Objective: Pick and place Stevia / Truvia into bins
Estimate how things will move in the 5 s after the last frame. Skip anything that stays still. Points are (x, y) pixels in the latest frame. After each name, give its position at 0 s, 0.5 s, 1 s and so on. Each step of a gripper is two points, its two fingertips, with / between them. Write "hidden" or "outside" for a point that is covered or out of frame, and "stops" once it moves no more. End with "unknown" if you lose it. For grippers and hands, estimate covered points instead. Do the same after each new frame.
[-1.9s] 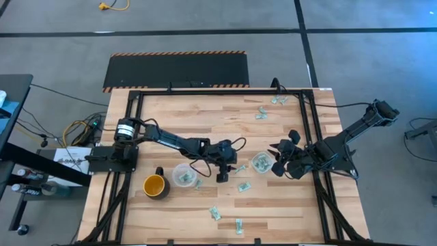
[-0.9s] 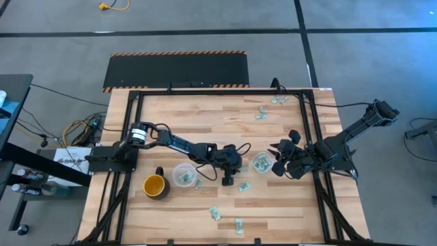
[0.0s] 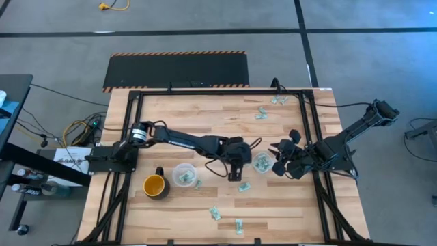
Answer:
green sweetener packet: (250, 164) (254, 163) (258, 162) stops
green sweetener packet: (244, 187) (244, 187) (244, 187) (244, 187) (244, 187) (244, 187) (244, 187) (244, 187) (246, 187) (248, 186) (252, 177)
robot's left gripper: (245, 163)/(245, 163) (257, 161)/(257, 161) (257, 161)/(257, 163) (255, 157)/(255, 162) (236, 177)/(235, 183) (240, 185)/(240, 191) (240, 183)/(239, 189) (240, 184)/(240, 190) (242, 186)/(242, 190) (244, 187)/(244, 187) (255, 162)/(255, 162)

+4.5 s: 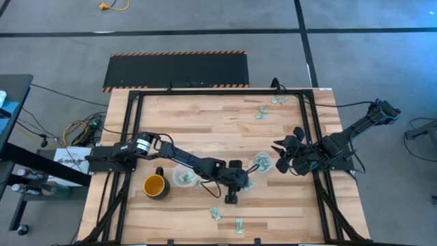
green sweetener packet: (248, 186) (252, 177) (256, 168) (258, 161) (255, 163) (260, 162) stops
robot's left gripper: (244, 187)/(244, 187) (255, 162)/(255, 162) (257, 161)/(257, 161) (256, 162)/(256, 162) (255, 161)/(255, 167) (213, 165)/(213, 170) (201, 177)/(200, 183) (205, 182)/(204, 189) (199, 179)/(198, 187) (198, 181)/(198, 188) (195, 180)/(195, 188)

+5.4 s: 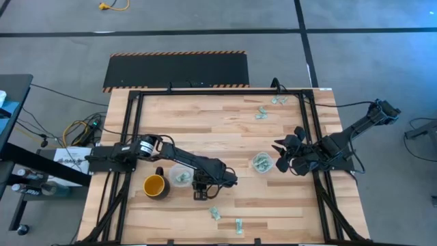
robot's left gripper: (197, 179)/(196, 184) (201, 176)/(201, 176) (204, 175)/(204, 175) (188, 173)/(188, 173) (177, 174)/(177, 174) (178, 173)/(178, 176) (188, 166)/(188, 173) (219, 204)/(215, 210) (221, 208)/(217, 213) (218, 212)/(214, 217) (220, 205)/(217, 209)

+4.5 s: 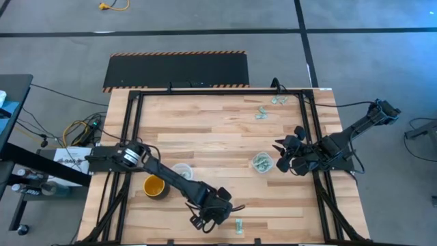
robot's left gripper: (218, 212)/(213, 217) (220, 205)/(217, 209) (214, 198)/(214, 198) (186, 174)/(186, 174) (177, 171)/(177, 171) (177, 170)/(177, 175) (221, 192)/(218, 198) (239, 217)/(234, 223) (242, 222)/(236, 227) (239, 221)/(234, 225) (236, 223)/(234, 225)

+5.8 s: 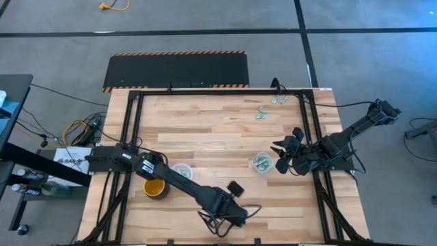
robot's left gripper: (228, 205)/(228, 205) (206, 183)/(206, 183) (182, 164)/(182, 164) (175, 172)/(175, 172) (176, 172)/(176, 174) (196, 162)/(196, 167) (216, 142)/(215, 147) (207, 136)/(206, 141) (201, 139)/(201, 143) stops
robot's right gripper: (271, 147)/(273, 143) (271, 147)/(273, 143) (271, 147)/(272, 143) (270, 147)/(272, 143) (270, 147)/(272, 144) (270, 147)/(272, 144) (270, 147)/(272, 144) (267, 157)/(269, 154) (273, 155)/(275, 153) (270, 157)/(273, 155) (268, 160)/(270, 158)

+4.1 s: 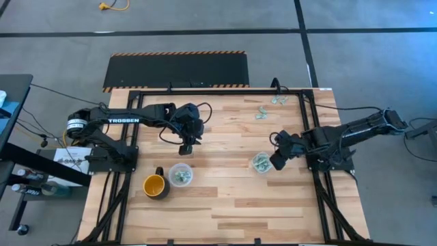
green sweetener packet: (261, 163) hidden hidden hidden (252, 140) stops
green sweetener packet: (259, 162) hidden hidden hidden (250, 140) stops
clear squarish plastic tub: (262, 163) (262, 161) (263, 159) (259, 153) (253, 140) stops
robot's left gripper: (201, 139)/(200, 144) (200, 141)/(199, 145) (202, 140)/(202, 144) (203, 140)/(202, 144) (204, 139)/(203, 144) (204, 139)/(203, 144) (204, 139)/(203, 144) (205, 138)/(204, 142) (204, 127)/(203, 131) (202, 121)/(202, 125) (199, 115)/(199, 119)
robot's right gripper: (273, 156)/(275, 153) (269, 158)/(272, 156) (268, 160)/(270, 157) (261, 147)/(262, 146) (256, 135)/(257, 134) (254, 134)/(255, 133) (263, 122)/(264, 121) (264, 118)/(265, 116) (261, 122)/(262, 114) (260, 122)/(260, 117) (260, 118)/(260, 118)

